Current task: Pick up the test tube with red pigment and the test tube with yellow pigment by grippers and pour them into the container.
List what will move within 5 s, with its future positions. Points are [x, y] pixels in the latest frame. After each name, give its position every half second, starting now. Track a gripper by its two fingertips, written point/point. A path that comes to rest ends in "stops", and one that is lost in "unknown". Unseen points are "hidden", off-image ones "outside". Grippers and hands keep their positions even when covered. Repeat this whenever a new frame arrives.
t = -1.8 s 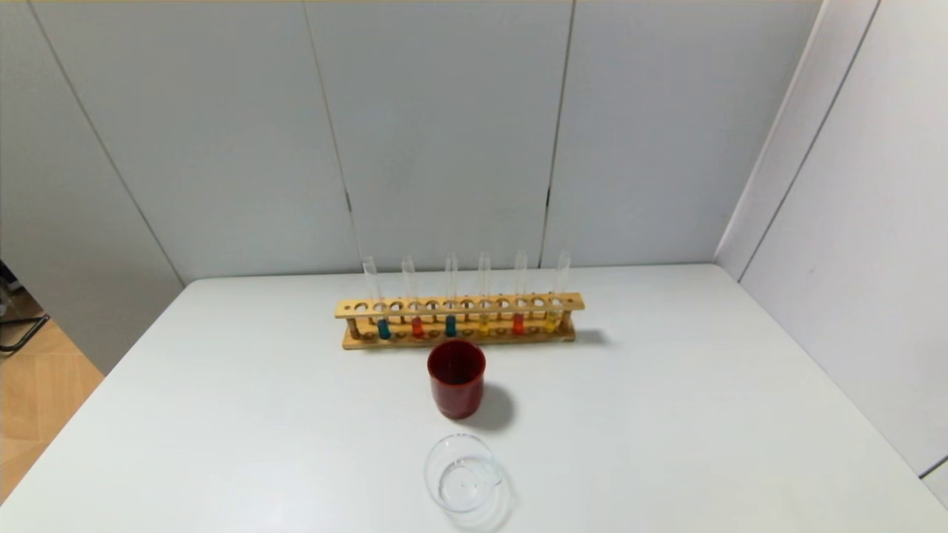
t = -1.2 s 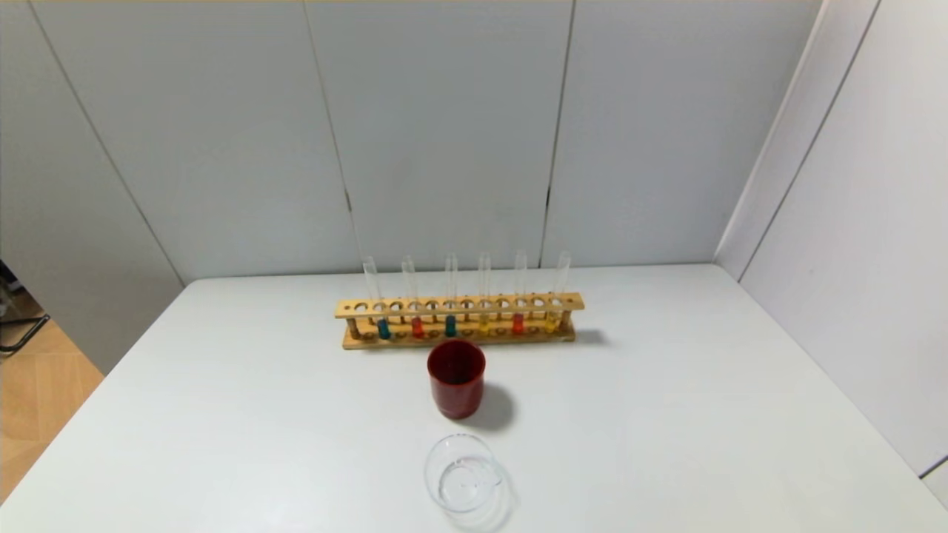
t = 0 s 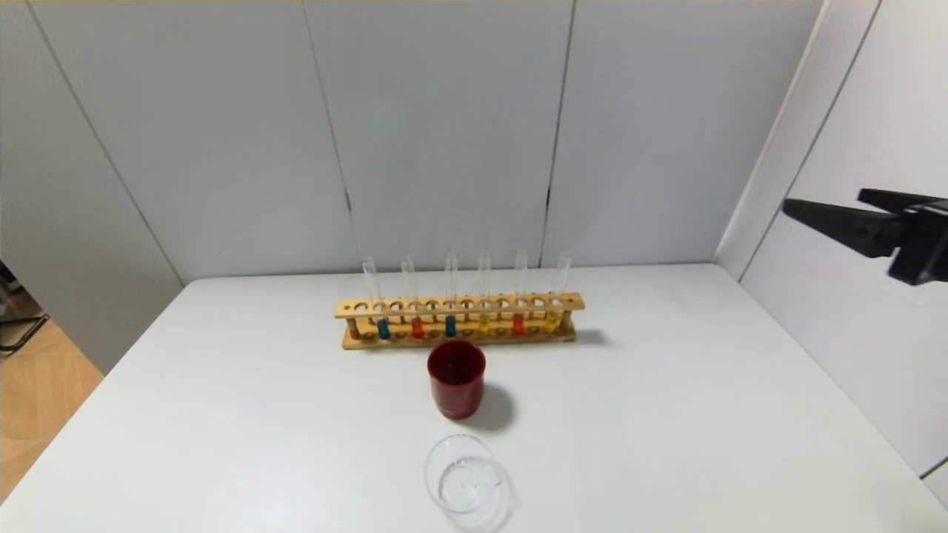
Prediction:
test tube with yellow pigment: [558, 292] [558, 292] [558, 292] [558, 292] [558, 292] [558, 292] [560, 283] [567, 252] [588, 207] [642, 200] [662, 312]
black robot gripper: [782, 206]/[859, 194] [652, 240]/[710, 227] [578, 281]/[625, 264] [553, 287]/[599, 270] [537, 289]/[580, 272] [539, 289]/[569, 276] [544, 281]/[562, 272] [552, 252]/[565, 245] [572, 202]/[584, 196] [618, 192]/[632, 184] [631, 311]/[642, 294]

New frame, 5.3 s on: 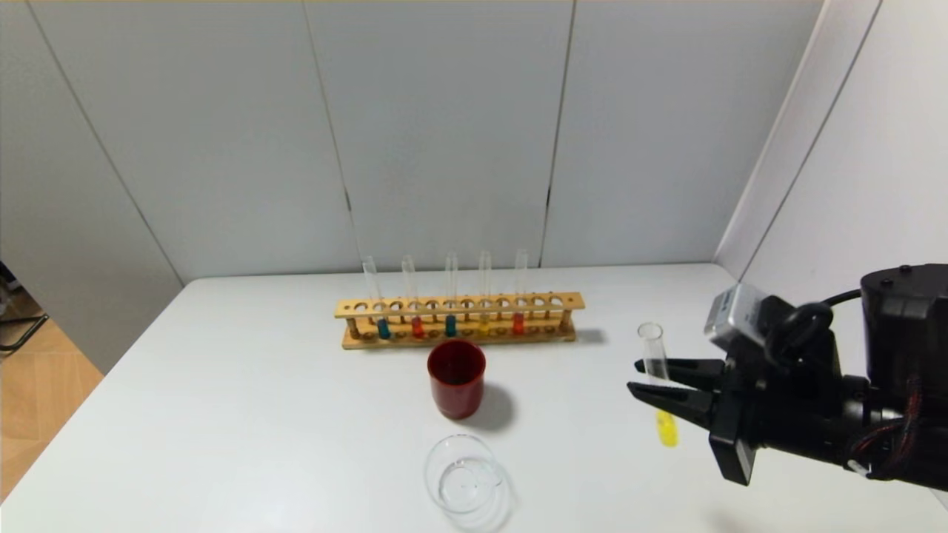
test tube with yellow pigment: [659, 385] [597, 427] [567, 428] [544, 418] [525, 404] [534, 392] [530, 391] [535, 396] [538, 399] [535, 396] [536, 386]
black robot gripper: [627, 386]/[635, 364] [567, 430]/[576, 406] [539, 427]/[545, 405] [518, 413]/[520, 393] [504, 412]/[502, 394] [522, 398]/[517, 378] [518, 396]/[512, 378] [522, 403]/[516, 386] stops

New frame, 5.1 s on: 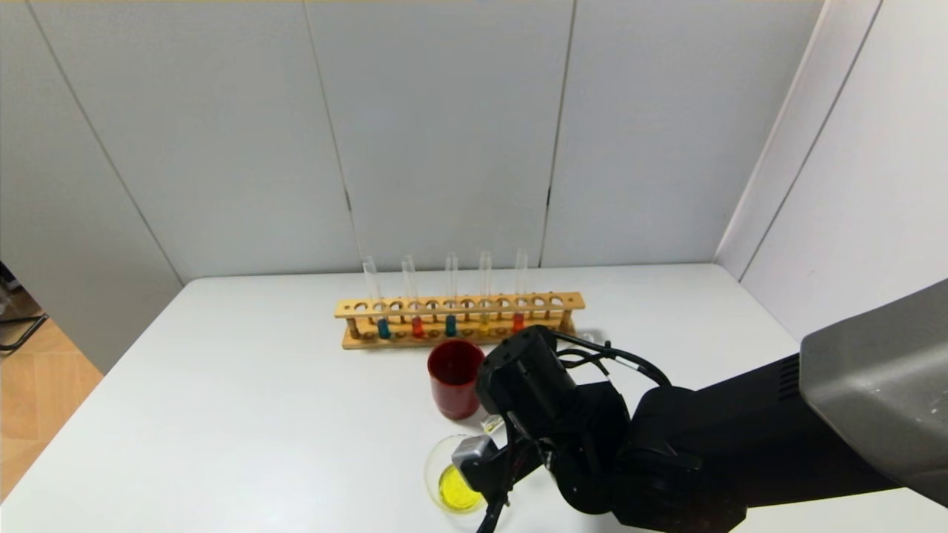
test tube with yellow pigment: [536, 385] [533, 384] [506, 363] [483, 335] [461, 307] [452, 321] [446, 342] [441, 354] stops
black robot gripper: [523, 403]/[514, 386] [520, 401]/[511, 385] [488, 373]/[484, 358] [464, 331]/[468, 320] [443, 289]/[454, 281] [432, 299]/[446, 292] [429, 323]/[443, 316] [421, 345]/[438, 336] [406, 358]/[442, 341] [419, 336]/[463, 320] [498, 320]/[545, 311]

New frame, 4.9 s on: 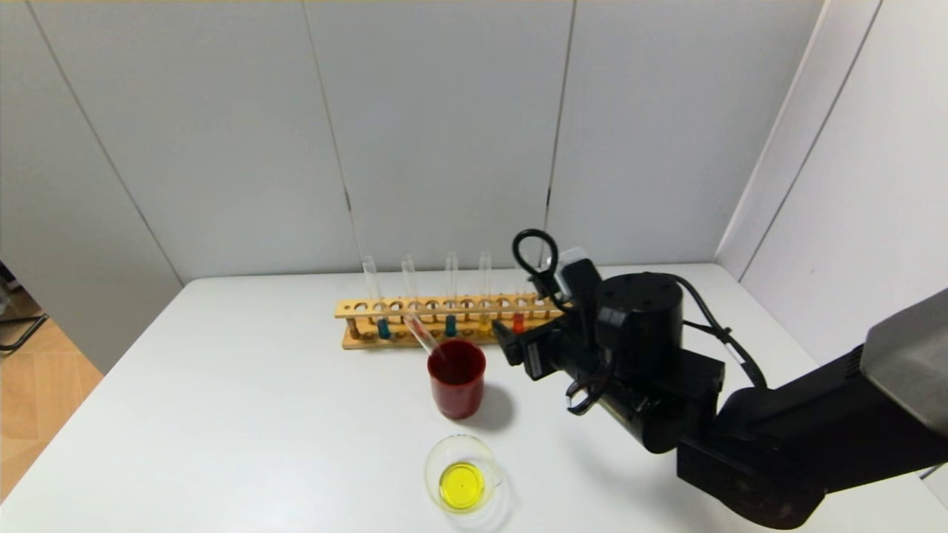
test tube with red pigment: [520, 293] [520, 293] [520, 293] [520, 293] [520, 293] [521, 288] [522, 282] [525, 262] [548, 190] [592, 156] [585, 285]
black robot gripper: [492, 323]/[539, 312] [534, 305]/[580, 298] [508, 289]/[547, 286] [504, 287]/[541, 284] [498, 289]/[537, 284] [502, 282]/[533, 278] [507, 274]/[529, 270] [514, 253]/[529, 248] [535, 181]/[553, 175] [574, 151]/[595, 141] [565, 283]/[584, 268]

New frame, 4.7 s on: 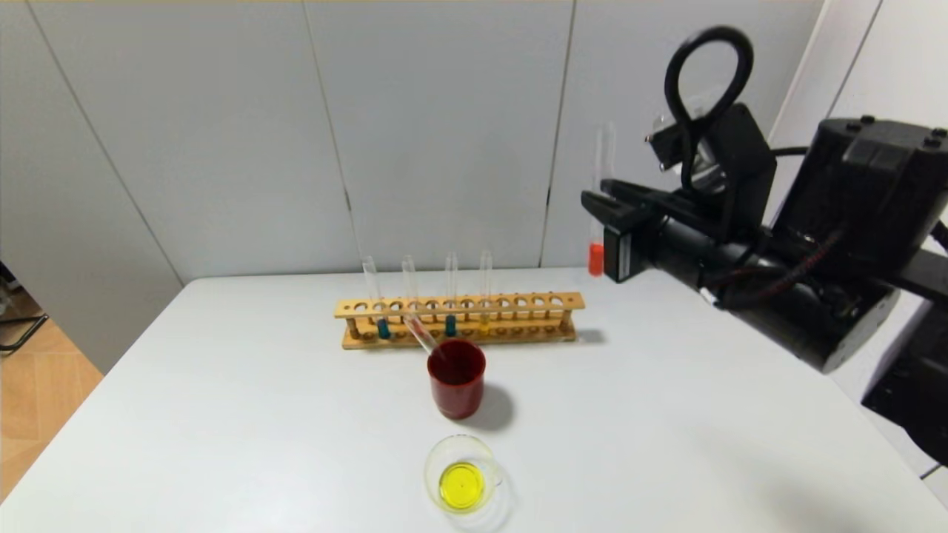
test tube with red pigment: [601, 198] [573, 354] [570, 419] [555, 418] [535, 418] [537, 422] [539, 412] [543, 406] [545, 403] [541, 395] [534, 387]
black robot gripper: [581, 195]/[601, 184] [552, 352]/[570, 336] [551, 420]/[563, 403] [536, 430]/[539, 409] [513, 436]/[510, 413] [519, 439]/[513, 419] [526, 428]/[519, 407] [530, 421]/[523, 402] [530, 418]/[523, 399] [526, 412]/[518, 393] [519, 406]/[510, 387]

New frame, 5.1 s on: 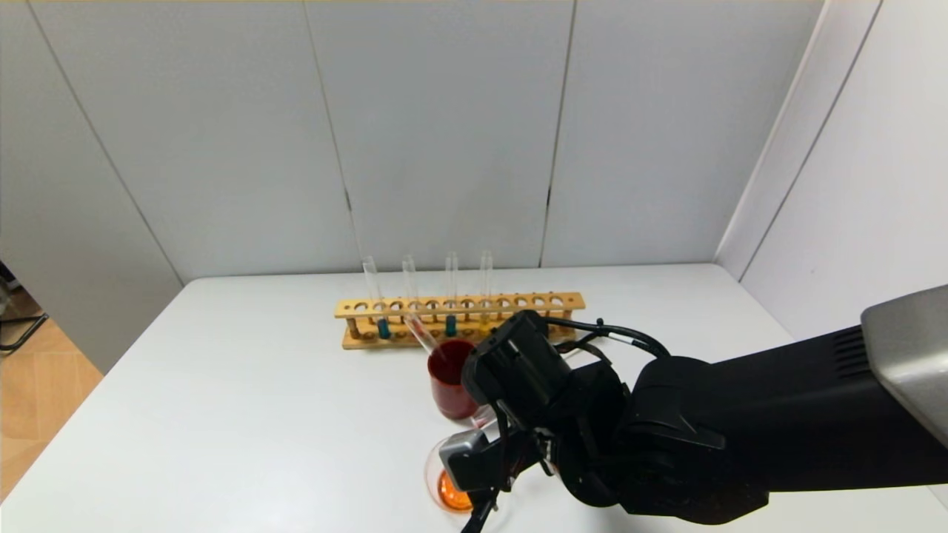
test tube with red pigment: [532, 385] [528, 390] [486, 390] [429, 366] [447, 309] [472, 300] [471, 293] [468, 310] [463, 326] [460, 337] [447, 349]
black robot gripper: [517, 404]/[508, 385] [513, 410]/[504, 390] [467, 401]/[463, 381] [409, 363]/[418, 346] [431, 298]/[450, 286] [457, 288]/[477, 280] [458, 281]/[477, 275] [455, 297]/[474, 291] [451, 312]/[469, 305] [446, 319]/[466, 312] [428, 321]/[471, 309]

